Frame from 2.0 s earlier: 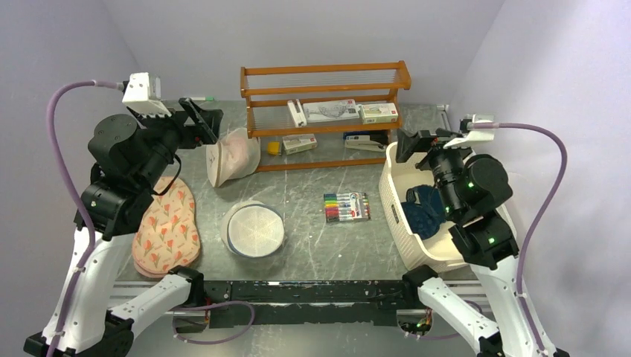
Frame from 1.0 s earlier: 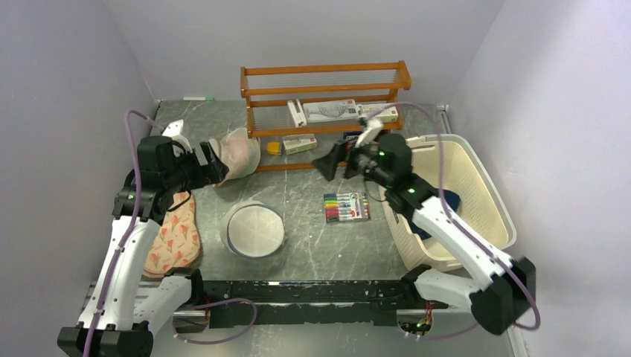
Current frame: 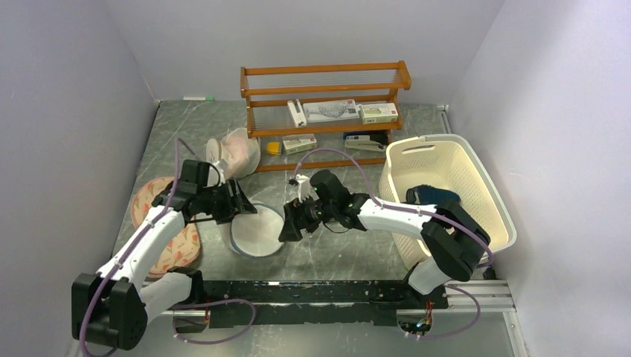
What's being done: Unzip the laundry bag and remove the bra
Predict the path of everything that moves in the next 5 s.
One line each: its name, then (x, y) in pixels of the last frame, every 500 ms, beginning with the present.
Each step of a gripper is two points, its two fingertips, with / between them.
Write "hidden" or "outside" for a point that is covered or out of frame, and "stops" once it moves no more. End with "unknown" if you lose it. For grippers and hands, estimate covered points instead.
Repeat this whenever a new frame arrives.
white mesh laundry bag: (254, 230) (265, 224) (263, 225) (261, 223) (259, 218) (259, 215) (262, 215) (265, 215) (271, 214) (278, 212) (282, 212)
robot's left gripper: (243, 218)/(257, 211) (273, 197)/(276, 197) (243, 176)/(269, 181) (268, 214)/(290, 233) (264, 226)/(283, 246) (267, 216)/(273, 220) (275, 217)/(276, 217) (278, 217)/(279, 217) (279, 215)/(280, 216) (284, 212)/(284, 213) (284, 209)/(302, 220)
robot's right gripper: (279, 239)/(292, 229) (280, 233)/(294, 225) (301, 212)/(323, 204) (328, 181)/(356, 178) (339, 179)/(368, 177) (337, 184)/(365, 181) (295, 208)/(306, 197) (283, 217)/(286, 211) (286, 211)/(286, 210) (306, 196)/(307, 196) (304, 201)/(305, 200)

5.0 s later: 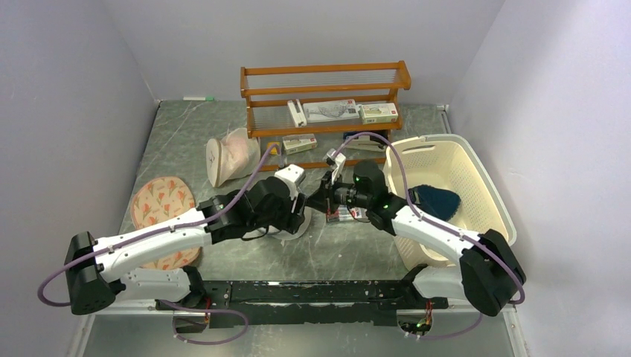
white mesh laundry bag: (282, 212) (283, 213) (284, 212) (287, 208) (295, 208) (299, 210) (299, 213) (299, 213) (300, 211) (300, 214) (299, 216)
robot's left gripper: (286, 209)/(304, 218) (293, 210)/(300, 212) (294, 208)/(294, 208) (289, 210)/(289, 210) (287, 204)/(302, 211) (302, 203)/(305, 204) (296, 200)/(296, 200) (289, 201)/(289, 201) (284, 199)/(303, 206) (298, 200)/(305, 202) (291, 198)/(291, 198)
robot's right gripper: (303, 202)/(304, 201) (300, 205)/(301, 204) (304, 201)/(305, 201) (313, 193)/(314, 193) (314, 198)/(314, 198) (312, 200)/(313, 200) (313, 193)/(314, 192) stops

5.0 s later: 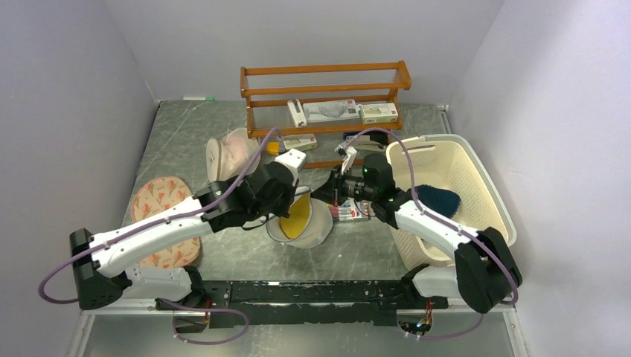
white mesh laundry bag: (299, 216) (298, 218) (295, 222) (295, 223) (299, 223) (297, 224) (299, 226) (300, 225) (294, 216) (289, 213) (284, 211)
robot's left gripper: (292, 198)/(292, 198) (282, 198)/(290, 202) (293, 195)/(303, 201) (288, 193)/(288, 193) (282, 196)/(291, 202) (289, 196)/(298, 203) (292, 199)/(292, 199) (293, 206)/(293, 206) (286, 188)/(286, 188) (276, 182)/(276, 182) (263, 178)/(263, 178)
robot's right gripper: (312, 193)/(312, 193) (311, 194)/(311, 193) (309, 199)/(309, 199) (308, 195)/(309, 194) (309, 201)/(310, 201) (312, 204)/(312, 204) (309, 200)/(309, 199) (304, 204)/(305, 203) (312, 196)/(317, 191) (312, 204)/(327, 195) (322, 206)/(329, 203)

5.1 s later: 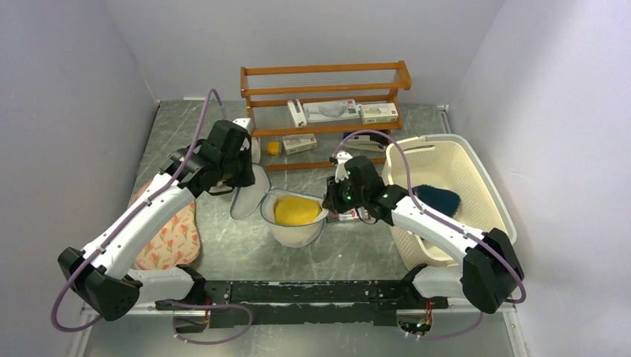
yellow bra: (297, 212) (298, 210) (298, 209) (297, 211) (300, 210) (299, 210) (298, 209) (297, 211) (297, 199) (311, 170) (373, 148)
robot's left gripper: (252, 179)/(253, 179) (209, 185)/(237, 184) (247, 210)/(269, 208) (275, 206)/(276, 206) stops
robot's right gripper: (324, 204)/(327, 203) (323, 202)/(324, 202) (320, 202)/(321, 201) (320, 202)/(322, 201) (302, 193)/(311, 186) (297, 205)/(309, 194) (300, 208)/(314, 195) (299, 203)/(300, 202) (298, 190)/(299, 190) (323, 159)/(324, 159) (406, 149)/(407, 150)

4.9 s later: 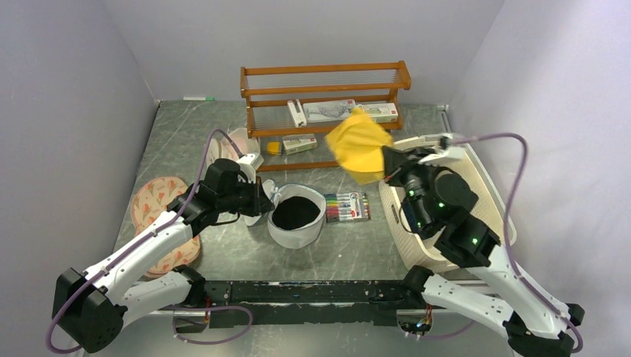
yellow bra: (360, 145) (425, 161) (426, 168) (417, 180) (413, 188) stops
robot's right gripper: (385, 146)/(386, 146) (431, 166)/(432, 167) (431, 171)/(432, 172) (433, 169)/(433, 170) (430, 164)/(436, 184) (372, 142)/(387, 147) (286, 211)/(297, 199) (292, 256)/(297, 251) (292, 226)/(303, 219) (287, 211)/(302, 202) (287, 213)/(298, 207)

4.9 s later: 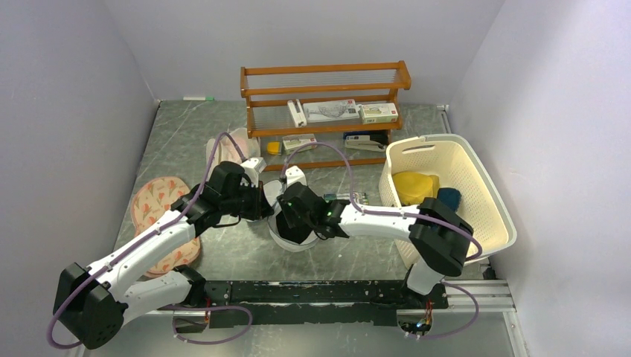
black bra: (294, 225) (294, 218) (295, 211) (296, 207) (295, 195) (319, 160) (388, 176) (407, 178) (411, 185) (416, 191) (419, 195)
robot's right gripper: (286, 213)/(298, 207) (293, 207)/(294, 206) (292, 200)/(293, 200) (293, 178)/(294, 177) (294, 158)/(295, 157) (340, 121)/(341, 121) (401, 116)/(403, 117) (462, 127)/(463, 128) (434, 144)/(435, 145) (422, 162)/(427, 167) (400, 141)/(425, 156)

